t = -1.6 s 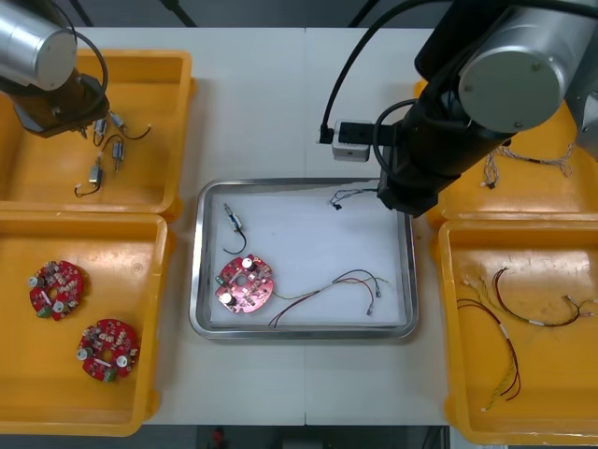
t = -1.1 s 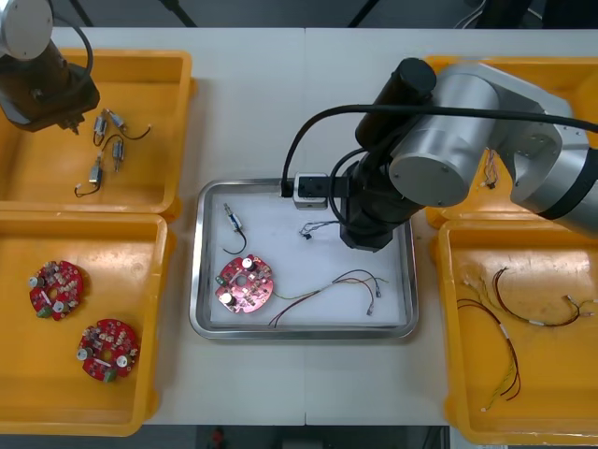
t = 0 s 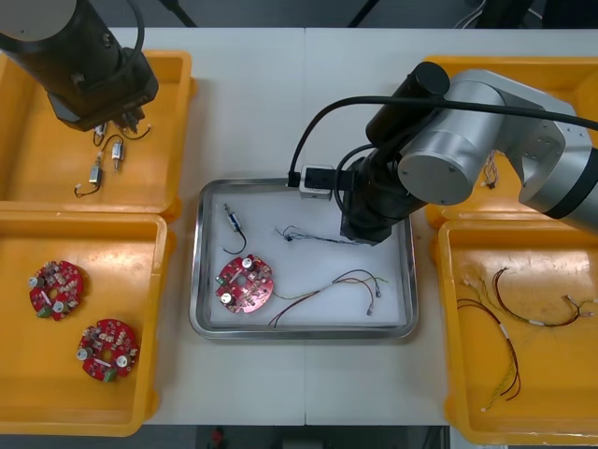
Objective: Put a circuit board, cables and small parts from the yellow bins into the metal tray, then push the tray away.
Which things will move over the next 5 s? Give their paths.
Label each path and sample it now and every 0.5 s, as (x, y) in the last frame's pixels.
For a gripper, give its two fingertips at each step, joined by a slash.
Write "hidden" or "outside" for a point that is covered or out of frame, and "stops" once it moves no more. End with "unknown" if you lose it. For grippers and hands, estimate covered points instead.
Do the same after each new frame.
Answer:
small silver motor with wire: (128, 120) (128, 120) (129, 120) (129, 121) (138, 129) (177, 153) hidden hidden hidden hidden (269, 211)
left gripper: (122, 125)/(136, 120) (123, 126)/(137, 120) (123, 126)/(137, 120) (123, 127)/(137, 121) (131, 134)/(146, 128) (178, 162)/(191, 156) (211, 182)/(223, 176) (244, 201)/(255, 196) (263, 214)/(275, 208) (262, 215)/(277, 207) (238, 211)/(261, 200)
right gripper: (348, 238)/(349, 217) (413, 214)/(420, 186) (479, 190)/(490, 155) (542, 174)/(557, 134) (585, 185)/(596, 150) outside outside outside (591, 226)/(596, 211) stops

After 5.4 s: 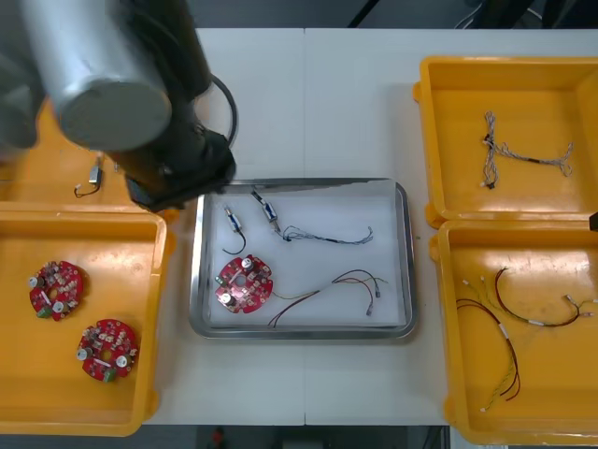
grey twisted cable: (326, 236) (326, 236) (326, 236) (326, 236) (326, 236) (326, 236) (326, 236) (326, 236) (326, 229) (327, 218) (331, 185)
small silver motor with wire: (269, 211) (269, 211) (269, 211) (269, 211) (269, 211) (269, 211) (269, 211) (269, 211) (269, 205) (270, 196) (276, 163)
small silver motor with wire: (235, 225) (235, 225) (235, 225) (235, 225) (235, 225) (235, 225) (235, 225) (235, 225) (235, 219) (235, 210) (243, 176)
metal tray: (304, 258) (304, 258) (304, 258) (304, 258) (304, 258) (304, 258) (304, 258) (304, 258) (304, 251) (304, 240) (310, 203)
round red circuit board: (245, 283) (245, 283) (245, 283) (245, 283) (245, 283) (245, 283) (245, 283) (245, 283) (245, 276) (246, 265) (252, 227)
left gripper: (192, 199)/(222, 188) (58, 160)/(93, 138) (25, 166)/(19, 126) (3, 201)/(1, 188) (3, 217)/(3, 204) (3, 232)/(4, 219) stops
right gripper: (591, 227)/(596, 211) (559, 224)/(576, 186) (491, 235)/(501, 201) (413, 269)/(418, 239) (371, 300)/(373, 271) (328, 331)/(328, 303) (322, 339)/(322, 314) (323, 340)/(323, 325) (324, 332)/(324, 322) (324, 320)/(324, 311) (328, 276)/(328, 268)

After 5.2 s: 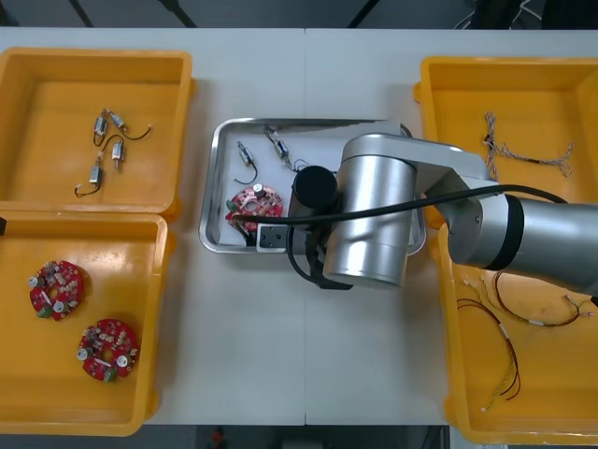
grey twisted cable: (334, 170) (338, 131) (333, 100) (330, 88) (328, 82) (326, 75) stops
small silver motor with wire: (279, 148) (286, 110) (282, 84) (279, 72) (278, 63) (277, 55) stops
small silver motor with wire: (247, 160) (253, 121) (250, 97) (248, 85) (247, 75) (246, 66) stops
metal tray: (313, 186) (316, 146) (316, 115) (312, 103) (307, 96) (303, 89) stops
round red circuit board: (255, 210) (262, 169) (263, 142) (260, 129) (257, 119) (253, 109) stops
right gripper: (330, 256)/(330, 248) (334, 212)/(334, 204) (337, 177)/(336, 169) (334, 166)/(334, 155) (329, 160)/(330, 147) (325, 155)/(327, 138) (343, 144)/(346, 123) (404, 151)/(408, 123) (491, 168)/(502, 133) (556, 207)/(573, 169) (572, 230)/(589, 193)

